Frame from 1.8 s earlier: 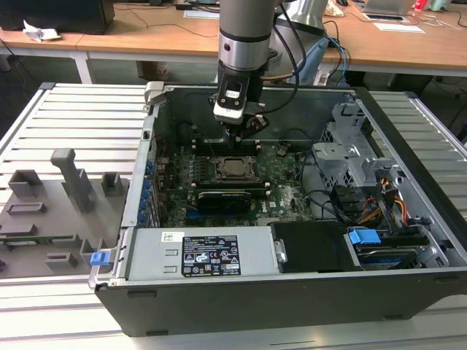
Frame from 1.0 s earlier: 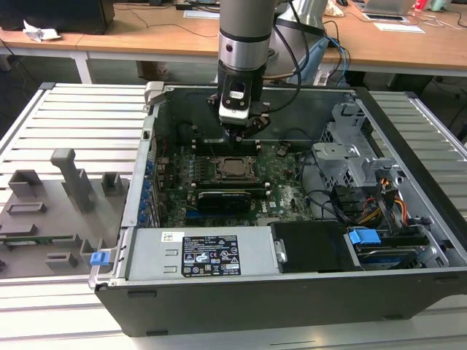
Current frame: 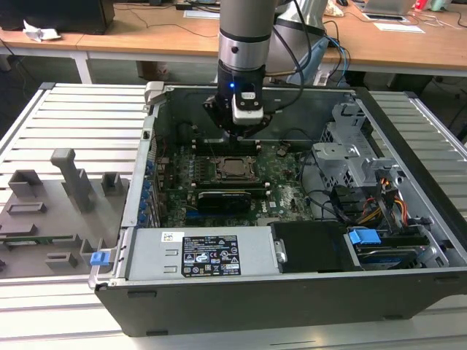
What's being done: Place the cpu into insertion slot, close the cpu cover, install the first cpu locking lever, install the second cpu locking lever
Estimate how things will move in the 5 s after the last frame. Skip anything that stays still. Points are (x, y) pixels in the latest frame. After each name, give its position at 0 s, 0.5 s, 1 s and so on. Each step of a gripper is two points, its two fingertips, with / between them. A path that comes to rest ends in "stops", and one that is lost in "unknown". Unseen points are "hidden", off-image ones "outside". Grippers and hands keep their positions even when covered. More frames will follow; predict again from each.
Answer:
gripper: (234, 149)/(234, 149) (234, 149)/(234, 149) (234, 149)/(234, 149) (234, 149)/(234, 149) (234, 150)/(233, 150) (234, 150)/(234, 150) (234, 150)/(234, 150) (232, 150)/(232, 150) (223, 150)/(223, 150) (214, 150)/(213, 150) (201, 146)/(201, 146)

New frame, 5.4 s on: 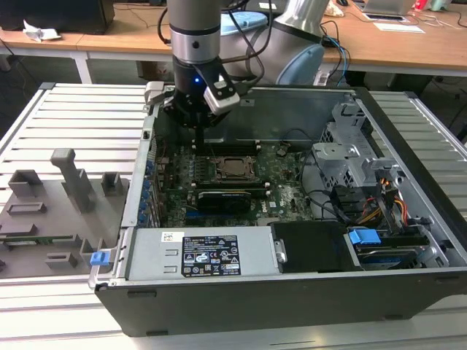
metal cpu locking lever: (212, 149) (216, 149) (221, 149) (225, 150) (230, 150) stops
gripper: (200, 143)/(200, 143) (201, 142)/(200, 142) (205, 141)/(205, 141) (217, 142)/(217, 142) (224, 142)/(223, 142) (224, 142)/(223, 142) (225, 145)/(225, 145) (227, 146)/(227, 146) (228, 146)/(228, 146) stops

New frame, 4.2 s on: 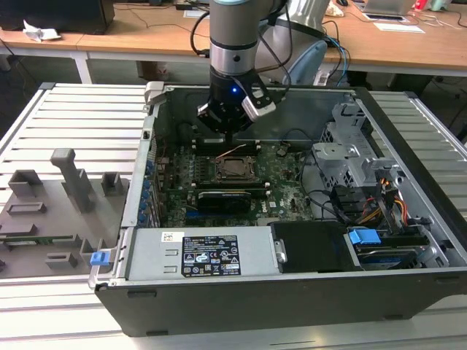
gripper: (228, 147)/(228, 147) (230, 147)/(230, 147) (231, 148)/(231, 148) (233, 149)/(233, 149) (234, 149)/(234, 149) (235, 150)/(235, 150) (236, 151)/(236, 151) (238, 152)/(237, 152) (239, 152)/(238, 152) stops

